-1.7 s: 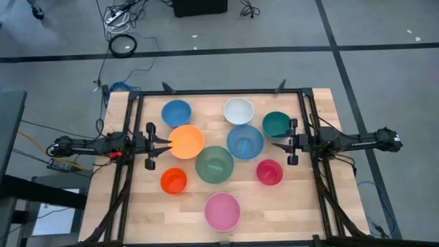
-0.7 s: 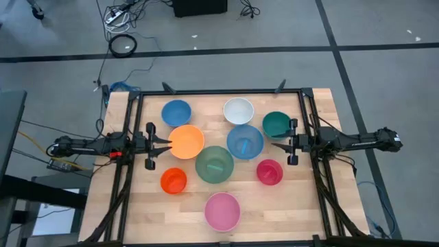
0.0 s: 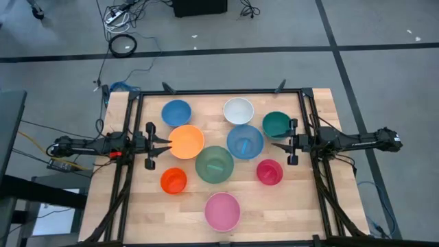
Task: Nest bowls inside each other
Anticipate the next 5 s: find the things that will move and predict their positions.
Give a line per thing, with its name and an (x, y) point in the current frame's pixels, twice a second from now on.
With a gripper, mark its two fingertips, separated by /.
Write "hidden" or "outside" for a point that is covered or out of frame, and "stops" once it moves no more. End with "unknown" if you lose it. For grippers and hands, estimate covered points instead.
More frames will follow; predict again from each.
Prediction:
robot's left gripper: (172, 143)/(172, 148) (161, 133)/(159, 137) (178, 130)/(179, 133) (197, 125)/(198, 129) (200, 129)/(201, 134) (200, 129)/(201, 133) (200, 127)/(201, 131) (195, 136)/(197, 138) (192, 141)/(196, 148) (197, 140)/(201, 147) (198, 139)/(202, 147)
robot's right gripper: (271, 143)/(272, 137) (284, 136)/(283, 130) (276, 141)/(275, 137) (271, 136)/(269, 132) (270, 138)/(268, 133) (261, 139)/(260, 135) (261, 145)/(259, 141) (264, 142)/(265, 139) (261, 151)/(265, 146) (260, 148)/(265, 145) (259, 146)/(262, 144)

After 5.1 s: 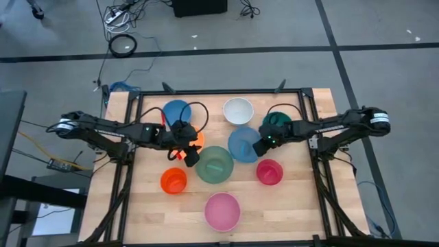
translucent blue bowl: (246, 145) (243, 151) (230, 156) (218, 161) (217, 163) (215, 166) (215, 166) (215, 166) (215, 166) (215, 167) (217, 170)
robot's left gripper: (198, 139)/(202, 147) (197, 139)/(201, 147) (204, 135)/(207, 143) (196, 130)/(199, 138) stops
robot's right gripper: (258, 146)/(260, 145) (251, 140)/(251, 140) (236, 142)/(236, 142) (224, 146)/(224, 146) (220, 149)/(221, 147) (225, 152)/(229, 145) (214, 140)/(217, 134) (213, 146)/(216, 140) (214, 148)/(217, 142) (217, 154)/(219, 150) (221, 153)/(221, 152)

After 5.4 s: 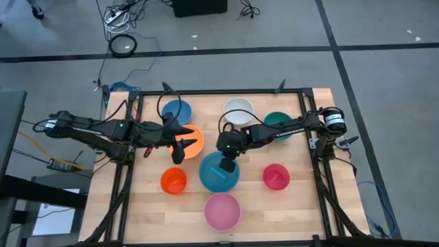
translucent blue bowl: (219, 172) (221, 173) (222, 174) (224, 175) (227, 170) (230, 165) stops
translucent green bowl: (219, 173) (221, 174) (222, 175) (224, 176) (227, 170) (230, 165) stops
robot's left gripper: (194, 131)/(197, 140) (194, 131)/(197, 140) (194, 131)/(197, 140) (194, 131)/(197, 140) (194, 131)/(197, 140) (190, 132)/(194, 140) (176, 134)/(181, 141) (182, 143)/(186, 151) (181, 148)/(186, 158) stops
robot's right gripper: (223, 155)/(223, 155) (223, 159)/(224, 155) (227, 166)/(228, 160) (230, 166)/(231, 160) (233, 161)/(235, 156) (233, 154)/(234, 148) (237, 145)/(239, 138) (260, 142)/(262, 135) (260, 146)/(262, 139) (260, 147)/(263, 140) (261, 150)/(264, 143)

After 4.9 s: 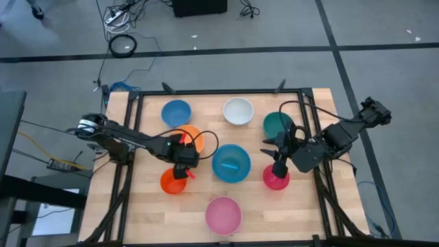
large light orange bowl: (187, 142) (190, 141) (193, 140) (201, 141) (223, 151) (228, 157) (230, 160) stops
large pink bowl: (224, 215) (224, 215) (224, 215) (224, 215) (224, 215) (224, 215) (224, 215) (223, 216) (222, 216) (222, 216) (208, 223)
robot's left gripper: (184, 151)/(185, 162) (185, 155)/(185, 158) (187, 157)/(187, 158) (204, 159)/(204, 160) (219, 175)/(219, 175) (224, 173)/(223, 174) (225, 168)/(225, 177) (210, 151)/(211, 164) (186, 153)/(189, 165) (182, 159)/(185, 171) (184, 162)/(188, 174)
robot's right gripper: (261, 150)/(264, 143) (261, 151)/(264, 144) (261, 150)/(264, 143) (262, 149)/(264, 142) (263, 149)/(265, 142) (263, 150)/(265, 143) (263, 153)/(265, 146) (263, 175)/(263, 168) (254, 198)/(255, 194) (239, 212)/(240, 208) (236, 208)/(238, 204)

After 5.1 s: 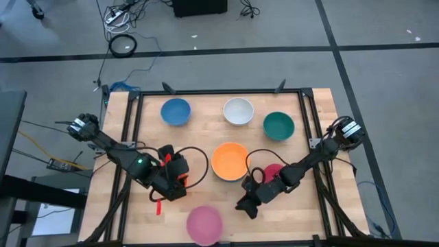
small red-orange bowl: (174, 180) (174, 180) (174, 180) (174, 180) (174, 180) (174, 180) (174, 180) (174, 180) (174, 184) (176, 189) (176, 189)
robot's left gripper: (184, 164)/(188, 176) (178, 195)/(179, 208) (182, 206)/(184, 218) (185, 208)/(187, 219) (192, 210)/(194, 220) (195, 206)/(197, 215) (194, 204)/(197, 213) (196, 204)/(199, 211) (199, 206)/(201, 210) (203, 211)/(204, 214) (203, 212)/(203, 213)
robot's right gripper: (236, 209)/(237, 205) (237, 211)/(238, 207) (234, 211)/(236, 207) (233, 209)/(234, 204) (229, 212)/(228, 206) (231, 207)/(229, 200) stops

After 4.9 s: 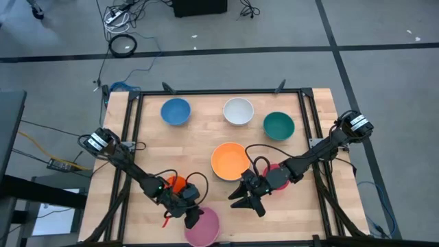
large pink bowl: (202, 227) (202, 227) (202, 227) (203, 225) (206, 215) (211, 190) (223, 165) (227, 159) stops
robot's left gripper: (203, 212)/(203, 213) (204, 214)/(204, 214) (203, 214)/(204, 215) (204, 211)/(204, 211) (208, 196)/(208, 197) (211, 171)/(211, 171) (223, 145)/(223, 146) (228, 144)/(228, 145) (229, 146)/(230, 146) (229, 145)/(231, 149) (233, 143)/(235, 150)
robot's right gripper: (231, 206)/(229, 199) (231, 206)/(229, 199) (231, 206)/(229, 199) (231, 206)/(229, 199) (232, 208)/(230, 200) (241, 193)/(239, 183) (242, 189)/(241, 180) (241, 184)/(241, 175) (244, 173)/(244, 164) (246, 169)/(247, 161) (247, 158)/(249, 150)

